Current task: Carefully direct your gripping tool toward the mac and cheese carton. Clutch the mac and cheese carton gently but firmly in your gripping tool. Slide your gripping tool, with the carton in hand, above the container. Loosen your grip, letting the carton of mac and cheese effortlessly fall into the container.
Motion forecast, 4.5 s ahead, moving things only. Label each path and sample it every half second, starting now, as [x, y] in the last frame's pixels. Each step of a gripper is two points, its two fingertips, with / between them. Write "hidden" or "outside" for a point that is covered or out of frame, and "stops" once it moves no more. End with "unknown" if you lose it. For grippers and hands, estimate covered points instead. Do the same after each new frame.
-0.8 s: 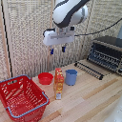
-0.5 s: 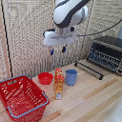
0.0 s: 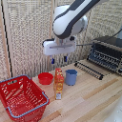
yellow-orange mac and cheese carton: [59, 84] [59, 84] [59, 84] [59, 77] [60, 71] [51, 62] [41, 52] [30, 49] [19, 72] [21, 85]
gripper: [66, 60]/[55, 62] [66, 71]/[54, 72] [64, 77]/[54, 78] [60, 76]/[57, 76] [62, 63]/[59, 64] [56, 52]/[52, 52] [43, 43]/[39, 43] [31, 40]/[27, 40] [18, 62]/[13, 62] [21, 76]/[16, 77]

